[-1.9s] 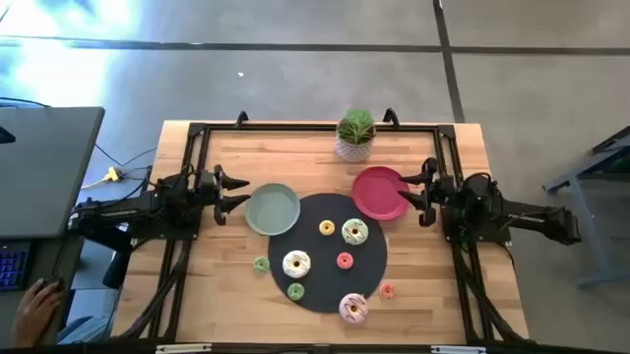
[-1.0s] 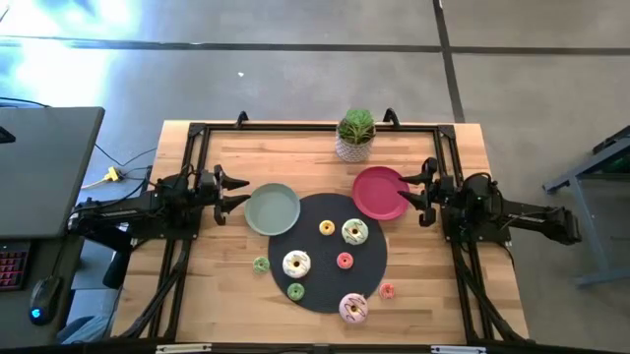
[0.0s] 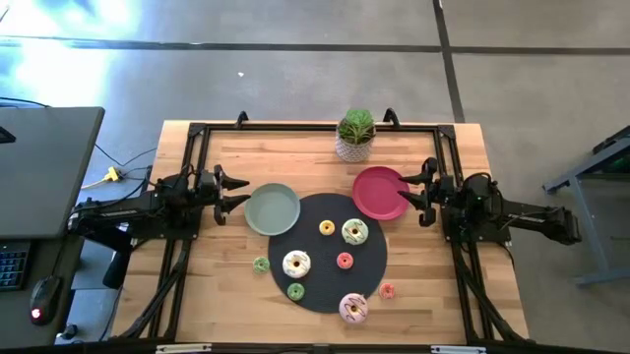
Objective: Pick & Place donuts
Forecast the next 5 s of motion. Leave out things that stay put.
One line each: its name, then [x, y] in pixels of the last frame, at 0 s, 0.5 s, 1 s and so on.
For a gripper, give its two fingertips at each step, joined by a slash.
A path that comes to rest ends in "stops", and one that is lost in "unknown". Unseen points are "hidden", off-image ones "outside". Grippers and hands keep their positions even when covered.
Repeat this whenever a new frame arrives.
robot's left gripper: [250, 185]/[251, 196] [250, 185]/[251, 196] [250, 185]/[251, 196] [250, 185]/[251, 196] [250, 185]/[251, 196] [250, 185]/[251, 196] [245, 173]/[248, 184] [234, 160]/[235, 171] [240, 166]/[242, 177] stops
robot's right gripper: [397, 191]/[398, 180] [397, 191]/[398, 180] [397, 191]/[398, 180] [397, 191]/[398, 180] [397, 191]/[398, 179] [398, 188]/[399, 177] [386, 190]/[386, 176] [356, 218]/[353, 206] [352, 231]/[348, 219] [351, 231]/[349, 222] [345, 226]/[345, 225]

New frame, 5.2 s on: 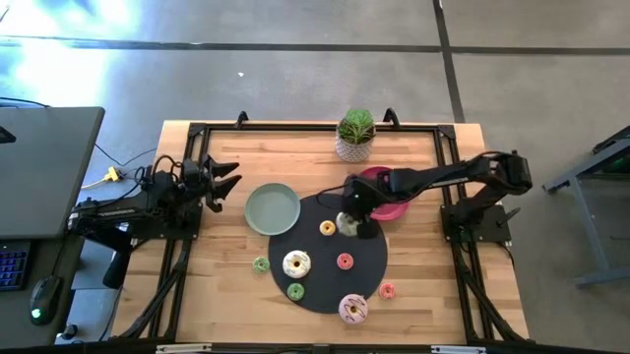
large pale green striped donut: [349, 223] [376, 192] [381, 191] [382, 192] [383, 193] [383, 193] [383, 193] [383, 193] [383, 193] [383, 193] hidden
large white sprinkled donut: [296, 264] [296, 264] [296, 264] [296, 264] [296, 264] [296, 264] [299, 261] [321, 243] [331, 226] [335, 223] [349, 209]
robot's left gripper: [238, 164]/[240, 175] [240, 168]/[242, 179] [249, 174]/[250, 186] [274, 199]/[272, 212] [293, 231]/[287, 243] [300, 246]/[295, 258] [299, 252]/[298, 255] [322, 230]/[322, 230] [330, 218]/[330, 218] [331, 215]/[330, 218] [332, 210]/[331, 217]
robot's right gripper: [348, 214]/[348, 212] [379, 187]/[380, 186] [380, 190]/[381, 185] [378, 189]/[379, 178] [356, 214]/[355, 202] [359, 230]/[358, 218] [357, 233]/[353, 221] [345, 246]/[337, 237] [341, 236]/[334, 228] [341, 235]/[334, 227] [338, 231]/[337, 231]

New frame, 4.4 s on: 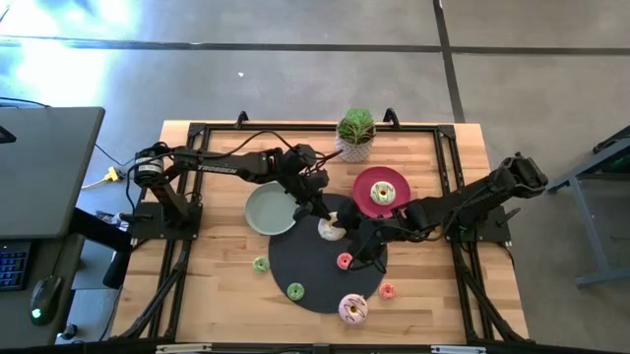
large white sprinkled donut: [332, 226] [347, 212] [361, 197] [376, 183] hidden hidden hidden [377, 176] stops
robot's left gripper: [331, 216]/[330, 218] [332, 212]/[331, 218] [335, 192]/[335, 204] [334, 181]/[335, 195] [332, 182]/[333, 196] [332, 182]/[333, 196] [332, 182]/[333, 196] [320, 170]/[321, 185] [284, 155]/[286, 171] [282, 163]/[285, 178] [283, 165]/[285, 180]
robot's right gripper: [341, 233]/[334, 226] [338, 231]/[337, 230] [349, 222]/[349, 222] [377, 185]/[377, 185] [378, 180]/[378, 179] [376, 179]/[376, 173] [377, 186]/[378, 176] [357, 230]/[354, 218] [348, 279]/[346, 266] [353, 308]/[349, 295] [354, 308]/[350, 297]

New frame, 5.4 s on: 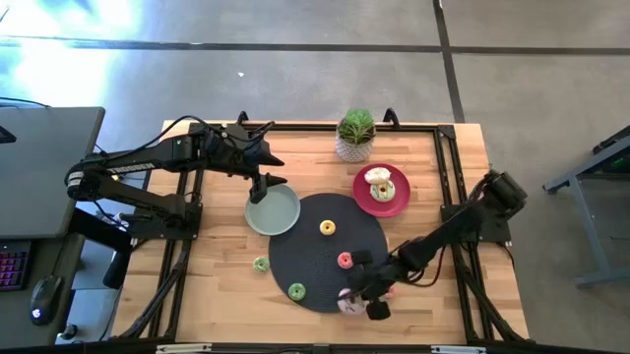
large pink striped donut: [352, 301] hidden hidden hidden hidden hidden hidden hidden [376, 197] stops
small yellow donut: [327, 227] [327, 227] [327, 227] [327, 227] [327, 227] [327, 227] [327, 227] [327, 227] [327, 227] [325, 226] [315, 220]
robot's left gripper: [284, 164]/[286, 179] [286, 162]/[287, 178] [286, 161]/[288, 177] [285, 158]/[288, 175] [285, 157]/[287, 173] [283, 158]/[286, 174] [283, 160]/[285, 176] [286, 164]/[288, 180] [262, 157]/[265, 173] stops
robot's right gripper: [351, 296]/[350, 293] [382, 191]/[383, 189] [381, 187]/[382, 186] [376, 191]/[377, 189] [375, 194]/[376, 187] [377, 197]/[378, 187] [376, 195]/[377, 184] [350, 221]/[349, 209] [327, 238]/[325, 223] [324, 236]/[323, 222] [319, 223]/[319, 218]

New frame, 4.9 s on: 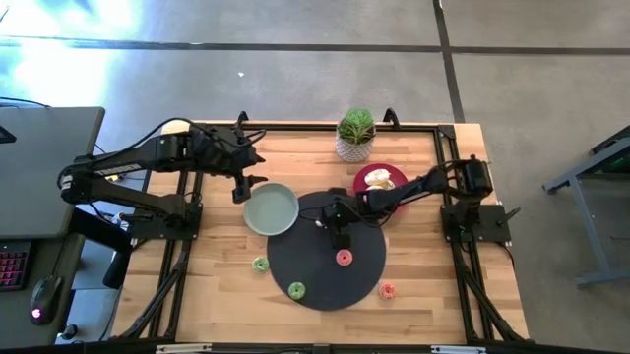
small yellow donut: [323, 223] [283, 207] [281, 209] stops
small light green donut: [260, 265] [260, 265] [260, 265] [260, 265] [260, 265] [260, 265] [260, 265] [261, 258] hidden [262, 218] [262, 219]
robot's left gripper: [264, 160]/[267, 177] [264, 157]/[267, 173] [258, 161]/[261, 177] [253, 164]/[258, 179] [255, 192]/[255, 207] [268, 249]/[263, 263] [263, 251]/[259, 265] [263, 265]/[263, 266] [263, 228]/[263, 228] [264, 216]/[264, 216] [263, 213]/[262, 219]
robot's right gripper: [322, 226]/[322, 219] [282, 210]/[281, 207] [277, 206]/[276, 202] [278, 221]/[276, 211] [294, 207]/[293, 197] [325, 204]/[323, 193] [321, 205]/[319, 195] [323, 205]/[321, 194] [345, 231]/[342, 221] [347, 249]/[343, 239] [345, 258]/[343, 248]

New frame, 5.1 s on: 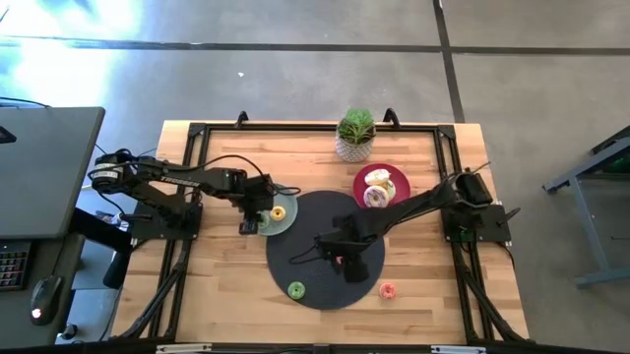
small red-pink donut: [344, 256] hidden hidden hidden [297, 204] [291, 204] [287, 203] stops
robot's left gripper: [263, 211]/[262, 219] [266, 205]/[265, 215] [264, 192]/[264, 202] [254, 162]/[257, 173] [250, 156]/[254, 168] [249, 153]/[253, 164] [249, 153]/[252, 164] [249, 154]/[253, 165] [249, 154]/[253, 165] [253, 164]/[256, 175] [255, 163]/[259, 174]
robot's right gripper: [346, 261]/[343, 251] [345, 260]/[343, 248] [343, 254]/[343, 244] [340, 255]/[340, 254] [293, 192]/[294, 191] [287, 190]/[287, 190] [286, 200]/[286, 199] [288, 202]/[288, 195] [298, 210]/[297, 201] [291, 272]/[287, 262] [295, 285]/[293, 275]

